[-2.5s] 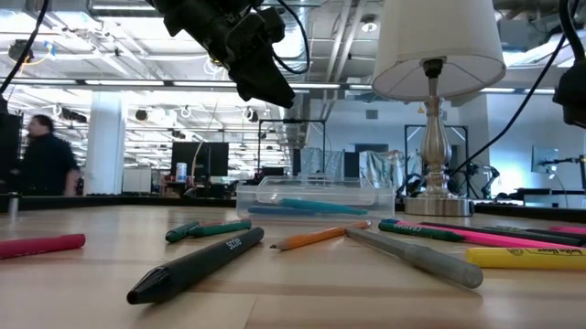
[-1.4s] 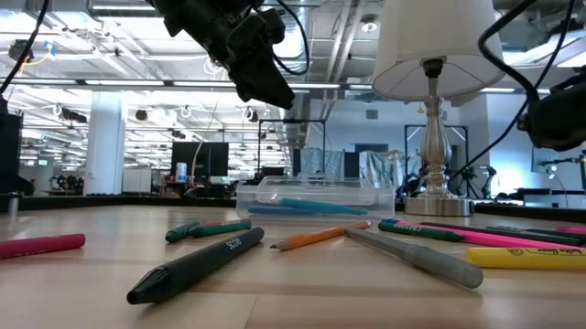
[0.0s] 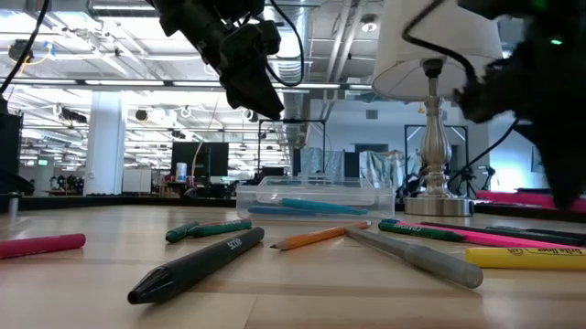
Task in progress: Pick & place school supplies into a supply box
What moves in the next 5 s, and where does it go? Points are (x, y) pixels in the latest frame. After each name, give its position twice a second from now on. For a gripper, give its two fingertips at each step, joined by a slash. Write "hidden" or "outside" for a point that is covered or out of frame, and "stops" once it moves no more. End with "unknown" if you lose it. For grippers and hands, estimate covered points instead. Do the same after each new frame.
bright pink marker: (546, 201) (456, 138) (364, 130) (343, 165) (340, 186) (337, 207) (336, 215) stops
robot's left gripper: (280, 118)/(282, 111) (264, 130)/(266, 122) (244, 109)/(247, 100) (202, 72)/(207, 65) (190, 68)/(195, 59) (181, 93)/(182, 83) (147, 110)/(150, 87) (73, 98)/(71, 48) (46, 205)/(42, 200) outside outside
robot's right gripper: (564, 206)/(565, 206) (444, 130)/(445, 130) (346, 122)/(347, 123) (330, 163)/(330, 164) (322, 172)/(322, 173) (327, 142)/(328, 146) (402, 98)/(404, 102) (436, 65)/(438, 68) (454, 58)/(455, 61) stops

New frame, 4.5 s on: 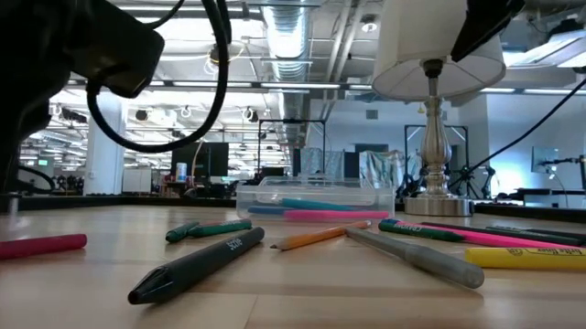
dark pink marker: (27, 247) (18, 251) (25, 245) (113, 221) (201, 196) (243, 204) (285, 212) (302, 215) stops
dark green crayon: (182, 231) (182, 231) (182, 231) (199, 230) (215, 229) stops
green crayon: (220, 228) (220, 228) (220, 228) (241, 229) (262, 229) stops
red crayon: (212, 225) (212, 225) (212, 225) (228, 225) (243, 226) (248, 226) (253, 226) stops
robot's left gripper: outside outside outside (70, 245)/(69, 246) (203, 198)/(203, 198) (295, 167)/(295, 168) (292, 176)/(293, 177) (291, 147)/(291, 145) (281, 88)/(280, 83) (277, 83)/(275, 79) (274, 85)/(272, 81)
robot's right gripper: (454, 57)/(455, 60) (453, 56)/(454, 60) (454, 56)/(454, 60) (452, 57)/(453, 60) (452, 56)/(453, 60) (446, 52)/(447, 56) (444, 48)/(448, 54) (487, 65)/(492, 75) (527, 145)/(544, 152) (503, 172)/(526, 179) (501, 212)/(525, 219)

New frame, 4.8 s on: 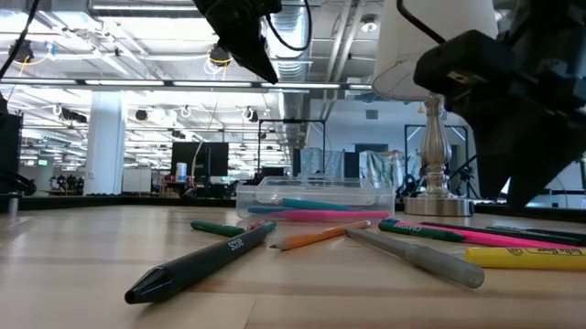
slim dark pen: (542, 233) (545, 234) (548, 234) (549, 234) (568, 235) (568, 235) (567, 233) (556, 209) (478, 160) (378, 151) (329, 158)
yellow pencil: hidden hidden hidden hidden (560, 232) hidden (570, 232) stops
robot's left gripper: (277, 83)/(275, 79) (273, 86)/(272, 82) (273, 86)/(272, 82) (274, 86)/(273, 82) (274, 86)/(273, 81) (274, 86)/(274, 81) (274, 86)/(274, 81) (265, 76)/(267, 72) (238, 60)/(240, 56) (224, 62)/(224, 57) (223, 51)/(225, 47)
robot's right gripper: (489, 199)/(511, 207) (507, 223)/(530, 231) (517, 233)/(539, 240) outside outside outside outside (561, 211)/(561, 211) (442, 153)/(442, 153) (312, 131)/(313, 131) (321, 158)/(322, 158)

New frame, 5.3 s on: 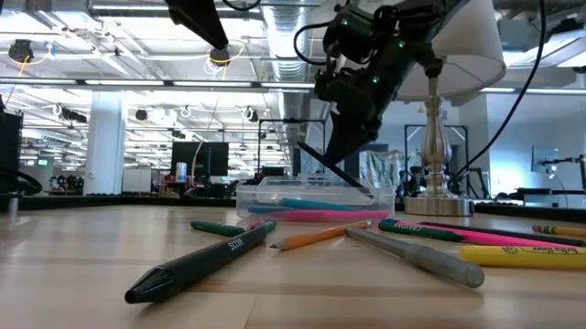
slim dark pen: (335, 170) (325, 203) stops
dark green crayon: (220, 229) (220, 229) (220, 229) (220, 229) (220, 229) (221, 229) (224, 225) (234, 202) (243, 178) (259, 161) (293, 170)
robot's left gripper: (224, 49)/(227, 46) (225, 51)/(226, 47) (244, 70)/(239, 60) (229, 104)/(219, 92) (229, 172)/(213, 163) (224, 227)/(199, 227) (207, 240)/(194, 241) (171, 252)/(168, 252) (171, 235)/(168, 234) (264, 153)/(263, 152) (284, 176)/(285, 176)
robot's right gripper: (325, 165)/(326, 165) (325, 154)/(329, 159) (364, 101)/(364, 109) (417, 85)/(415, 97) (455, 95)/(454, 108) (485, 90)/(483, 105) (505, 88)/(503, 104) (504, 91)/(502, 107) (505, 94)/(504, 108) (503, 93)/(502, 108) (491, 87)/(491, 102)

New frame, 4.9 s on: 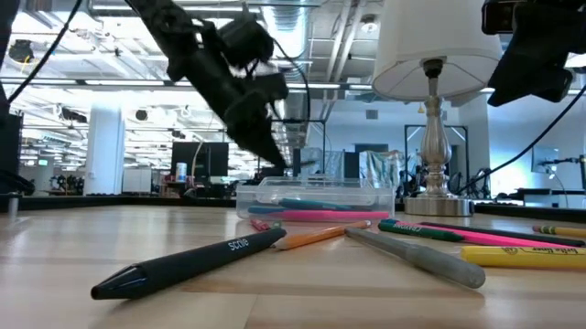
dark green crayon: (293, 166) (293, 184) (295, 204) stops
yellow pencil: (573, 233) (573, 233) (573, 233) (573, 233) (573, 233) (573, 233) (573, 233) (568, 208) (499, 173) (401, 153) (335, 158)
robot's left gripper: (286, 169)/(286, 169) (283, 177)/(284, 176) (286, 170)/(287, 167) (291, 164)/(291, 160) (290, 164)/(291, 159) (290, 164)/(291, 159) (290, 162)/(291, 157) (286, 134)/(286, 129) (249, 126)/(248, 120) (214, 143)/(211, 138) (194, 146)/(192, 143)
robot's right gripper: (492, 88)/(492, 103) (502, 106)/(508, 120) (566, 149)/(581, 162) outside outside outside outside outside (499, 166)/(499, 166) (356, 139)/(356, 139) (333, 161)/(333, 161)

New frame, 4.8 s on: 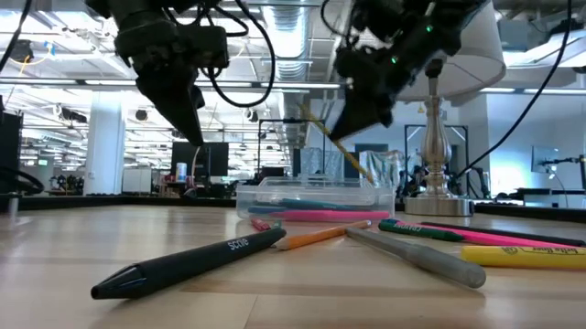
bright pink marker: (336, 215) (348, 216) stops
dark pink marker: (302, 215) (314, 215) stops
green crayon: (273, 228) (273, 228) (273, 228) (273, 228) (273, 228) (273, 228) (279, 229) (304, 229) stops
yellow pencil: (337, 144) (333, 177) (328, 215) stops
red crayon: (262, 226) (262, 226) (262, 226) (262, 226) (262, 226) (262, 226) (265, 226) (275, 225) (269, 224) (265, 224) (253, 204)
clear plastic supply box: (316, 200) (330, 201) stops
robot's left gripper: (201, 146)/(199, 141) (185, 145)/(183, 143) (189, 140)/(188, 137) (256, 123)/(249, 121) (263, 198)/(253, 200) (269, 210)/(259, 213) (273, 224)/(261, 227) (256, 238)/(244, 240) (233, 247)/(226, 248) (223, 250)/(222, 251) (215, 222)/(214, 222)
robot's right gripper: (330, 137)/(330, 137) (332, 177)/(332, 177) (323, 171)/(325, 174) (362, 112)/(364, 117) (440, 97)/(443, 104) (482, 97)/(485, 106) (490, 92)/(494, 102) (490, 92)/(494, 103) (495, 98)/(499, 108) (498, 102)/(502, 110) (498, 103)/(502, 111)

